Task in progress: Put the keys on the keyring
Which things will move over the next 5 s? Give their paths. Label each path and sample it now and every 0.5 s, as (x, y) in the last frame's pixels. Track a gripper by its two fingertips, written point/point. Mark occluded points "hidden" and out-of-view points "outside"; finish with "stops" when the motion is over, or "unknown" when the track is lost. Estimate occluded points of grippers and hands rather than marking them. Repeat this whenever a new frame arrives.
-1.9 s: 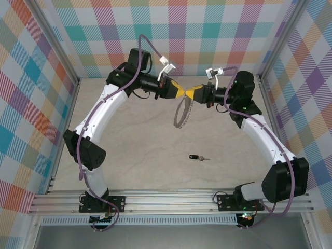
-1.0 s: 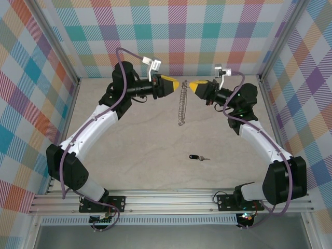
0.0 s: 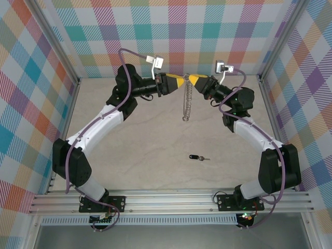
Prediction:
large metal keyring: (187, 98) (186, 98) (186, 97) (187, 98) (184, 103) (183, 107) (187, 107) (183, 109) (174, 114) (171, 118) (167, 117)
robot's left gripper: (182, 79)/(184, 81) (186, 81)/(187, 83) (186, 80)/(187, 81) (187, 79)/(187, 79) (186, 87)/(186, 87) (185, 91)/(185, 91) (185, 92)/(185, 92) (179, 93)/(179, 93) (171, 105)/(171, 105) (168, 103)/(168, 103) (167, 103)/(168, 103)
robot's right gripper: (190, 77)/(190, 77) (190, 77)/(190, 77) (190, 77)/(190, 77) (190, 77)/(190, 77) (202, 79)/(205, 77) (202, 101)/(208, 101) (201, 104)/(208, 105) (202, 114)/(210, 116) (198, 143)/(206, 146) (195, 160)/(202, 162) (192, 159)/(200, 161)

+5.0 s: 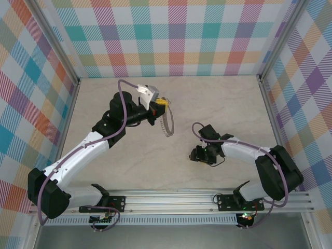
large metal keyring: (167, 117) (166, 117) (167, 117) (169, 116) (167, 118) (168, 119) (169, 119) (169, 118) (170, 117) (173, 116) (180, 114)
key with black tag: (199, 158) (198, 154) (198, 153) (198, 153) (198, 153) (196, 152) (194, 151) (192, 149) (190, 141) (190, 124) (195, 110)
robot's left gripper: (167, 103)/(168, 103) (167, 103)/(168, 104) (167, 104)/(168, 104) (167, 104)/(168, 104) (167, 104)/(168, 104) (167, 104)/(168, 104) (167, 104)/(168, 104) (168, 104)/(168, 104) (168, 104)/(168, 104) (171, 102)/(171, 102) (181, 99)/(181, 99)
robot's right gripper: (192, 159)/(200, 161) (183, 147)/(190, 149) (190, 146)/(196, 146) (195, 150)/(201, 151) (195, 150)/(200, 151) (196, 151)/(199, 151) (198, 150)/(198, 150) (195, 148)/(195, 148) (188, 139)/(188, 139) (193, 117)/(194, 117) (199, 104)/(199, 104)

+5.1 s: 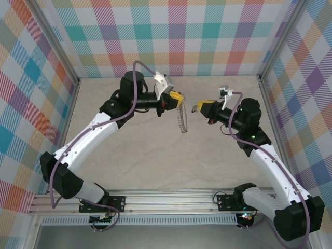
large metal keyring: (182, 113) (182, 114) (182, 115) (186, 116) (188, 118) (187, 116) (186, 113) (183, 109) (180, 105) (184, 107) (189, 110)
key with black tag: (196, 107) (193, 107) (191, 106) (190, 105) (191, 105) (191, 106) (191, 107) (190, 104) stops
robot's left gripper: (183, 99)/(183, 100) (184, 103)/(184, 103) (185, 103)/(185, 103) (187, 103)/(187, 103) (189, 103)/(189, 103) (188, 102)/(188, 102) (188, 102)/(188, 102) (189, 98)/(189, 98) (190, 93)/(190, 93) stops
robot's right gripper: (199, 103)/(199, 103) (196, 102)/(196, 102) (194, 101)/(194, 101) (193, 99)/(193, 99) (193, 98)/(193, 98) (194, 101)/(194, 101) (195, 101)/(195, 101) (195, 100)/(195, 100) (193, 99)/(193, 99) (199, 104)/(201, 102) (200, 94)/(202, 93)

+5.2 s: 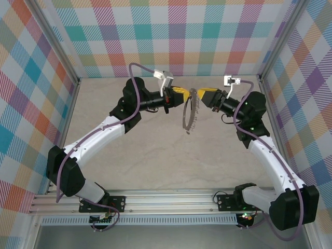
large metal keyring: (191, 111) (187, 108) (183, 105) (179, 103) (182, 103) (183, 103) (182, 103) (181, 103) (180, 104) (178, 105) (178, 106)
key with black tag: (190, 102) (189, 99) (187, 97) (186, 94) (186, 94) (186, 95) (186, 95) (187, 96) (187, 97) stops
robot's left gripper: (188, 93)/(188, 93) (186, 89)/(186, 89) (185, 86)/(185, 86) (184, 85)/(184, 85) (183, 85)/(183, 85) (184, 84)/(184, 85) (184, 85)/(184, 85) (184, 85)/(184, 85) (179, 83)/(181, 85) (167, 75)/(171, 79) (175, 84)/(177, 87)
robot's right gripper: (199, 91)/(200, 90) (196, 89)/(196, 89) (192, 95)/(192, 94) (195, 91)/(197, 90) (192, 86)/(193, 84) (190, 84)/(191, 83) (188, 84)/(188, 83) (186, 85)/(186, 85) (186, 87)/(186, 87) (187, 85)/(187, 85) (184, 91)/(184, 91)

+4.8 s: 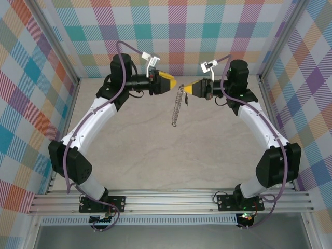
large metal keyring: (177, 106) (178, 106) (181, 108) (181, 107) (179, 106) (179, 105) (179, 104) (179, 103) (178, 102) (177, 101) (175, 99)
key with black tag: (186, 99) (185, 100) (185, 100) (184, 99) (183, 99) (182, 97) (183, 95) (182, 94) (181, 94) stops
robot's left gripper: (173, 78)/(175, 82) (176, 88)/(177, 90) (179, 90)/(180, 92) (182, 91)/(182, 92) (181, 91)/(181, 91) (180, 87)/(180, 87) (180, 86)/(180, 86) (180, 85)/(180, 85) (179, 84)/(179, 84) (179, 85)/(179, 85) (178, 82)/(178, 82)
robot's right gripper: (185, 89)/(185, 89) (184, 91)/(184, 91) (183, 91)/(183, 91) (183, 91)/(183, 91) (185, 91)/(185, 91) (186, 92)/(186, 91) (183, 92)/(183, 90) (181, 95)/(181, 95) (180, 97)/(180, 97) (176, 101)/(176, 101) (187, 104)/(188, 102)

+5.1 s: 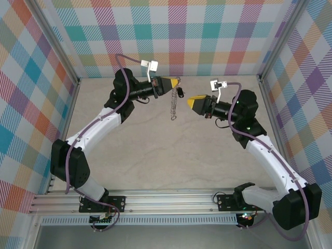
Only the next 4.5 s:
large metal keyring: (175, 99) (176, 99) (178, 99) (177, 99) (179, 98) (180, 95) (180, 102) (179, 104) (180, 105) (183, 105)
key with black tag: (179, 92) (179, 90) (180, 90) (181, 90) (183, 90) (185, 88) (187, 94) (187, 96) stops
robot's left gripper: (177, 81)/(177, 81) (177, 81)/(177, 81) (177, 80)/(177, 80) (178, 81)/(178, 81) (179, 81)/(179, 81) (174, 81)/(177, 83) (170, 75)/(174, 80) (175, 84)/(177, 87) (178, 85)/(179, 87) (182, 86)/(183, 88)
robot's right gripper: (188, 101)/(189, 99) (185, 84)/(186, 84) (182, 79)/(183, 79) (182, 79)/(182, 79) (181, 80)/(181, 80) (184, 77)/(184, 77) (185, 84)/(185, 84) (185, 87)/(185, 87) stops

